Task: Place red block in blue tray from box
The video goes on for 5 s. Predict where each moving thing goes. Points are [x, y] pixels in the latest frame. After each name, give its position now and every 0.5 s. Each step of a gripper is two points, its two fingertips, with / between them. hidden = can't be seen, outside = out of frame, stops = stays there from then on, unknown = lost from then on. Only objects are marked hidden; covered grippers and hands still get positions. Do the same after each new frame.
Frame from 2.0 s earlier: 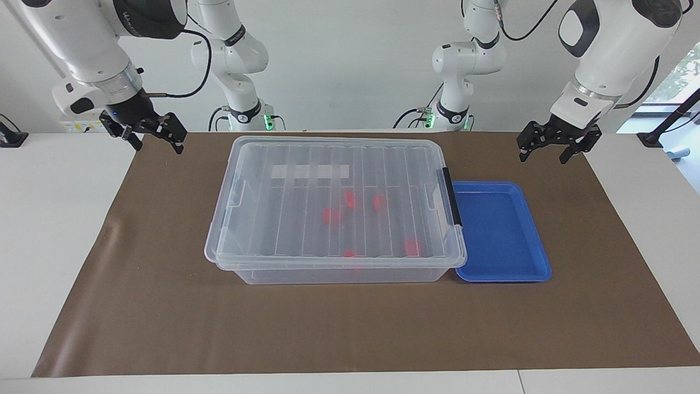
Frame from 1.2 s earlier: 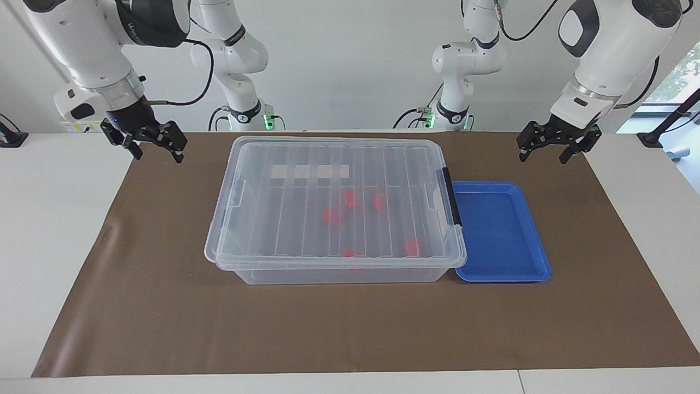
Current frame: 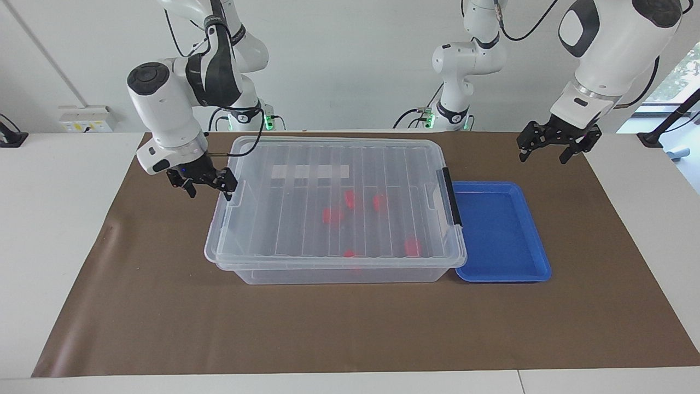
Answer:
clear plastic box lid: [336, 200] [335, 200] [316, 199] [300, 199] [278, 199] [262, 199] [250, 199] stops
robot's left gripper: [525, 158]/[563, 160] [525, 158]/[563, 160] [525, 158]/[563, 160] [525, 157]/[562, 159] [525, 157]/[562, 158] [495, 159]/[533, 162] [433, 183]/[469, 185] [401, 220]/[434, 219] [395, 237]/[425, 236] [396, 242]/[424, 241] [404, 247]/[414, 246]
robot's right gripper: [195, 195]/[228, 198] [196, 196]/[229, 199] [178, 198]/[211, 198] [159, 199]/[194, 198] [140, 200]/[176, 196] [121, 199]/[157, 194] [113, 197]/[150, 192] [111, 196]/[149, 190] [122, 165]/[162, 161] [148, 149]/[188, 147] [148, 149]/[187, 147]

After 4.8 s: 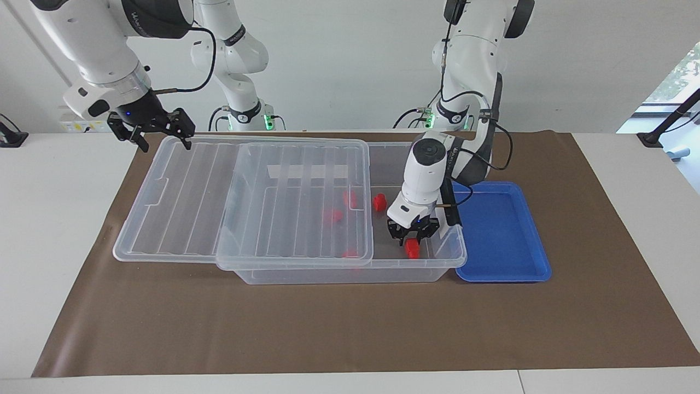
clear plastic box lid: [249, 199] [249, 199] [249, 199] [249, 199] [249, 199] [249, 199] [266, 200] [297, 200] [319, 200] [329, 199] [331, 199]
red block: [412, 248] [421, 229] [433, 208] [470, 210] [495, 221] [496, 237] stops
robot's left gripper: [400, 243]/[419, 243] [407, 240]/[418, 239] [423, 202]/[434, 201] [457, 192]/[469, 192] [490, 215]/[501, 214] [489, 233]/[499, 232] [484, 233]/[507, 233] [497, 214]/[529, 214] [511, 188]/[548, 188] [520, 155]/[559, 156] [519, 148]/[557, 148]
robot's right gripper: [148, 149]/[187, 147] [148, 149]/[187, 147] [148, 149]/[187, 147] [135, 160]/[150, 158] [131, 185]/[131, 185] [131, 193]/[131, 193] [151, 198]/[151, 198] [185, 200]/[186, 200] [209, 198]/[210, 198] [215, 197]/[216, 197] [216, 197]/[216, 197]

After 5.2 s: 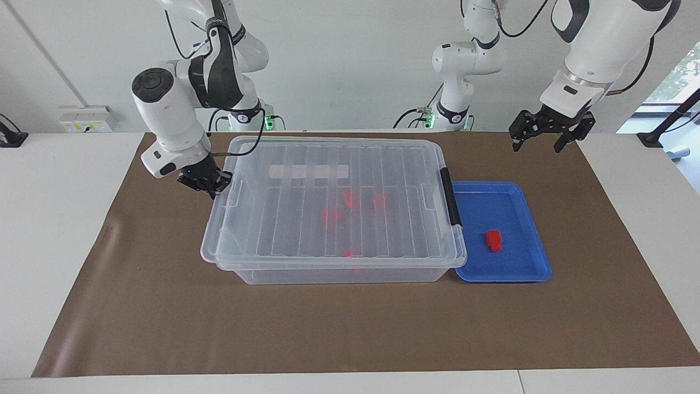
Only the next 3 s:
robot's left gripper: [519, 148]/[558, 148] [519, 148]/[558, 149] [520, 147]/[559, 148] [530, 145]/[569, 146] [531, 139]/[570, 140] [528, 134]/[566, 136] unknown
robot's right gripper: [216, 197]/[216, 197] [220, 197]/[220, 197] [216, 192]/[216, 192] [174, 158]/[197, 159] [141, 144]/[178, 148] [140, 147]/[178, 151] unknown

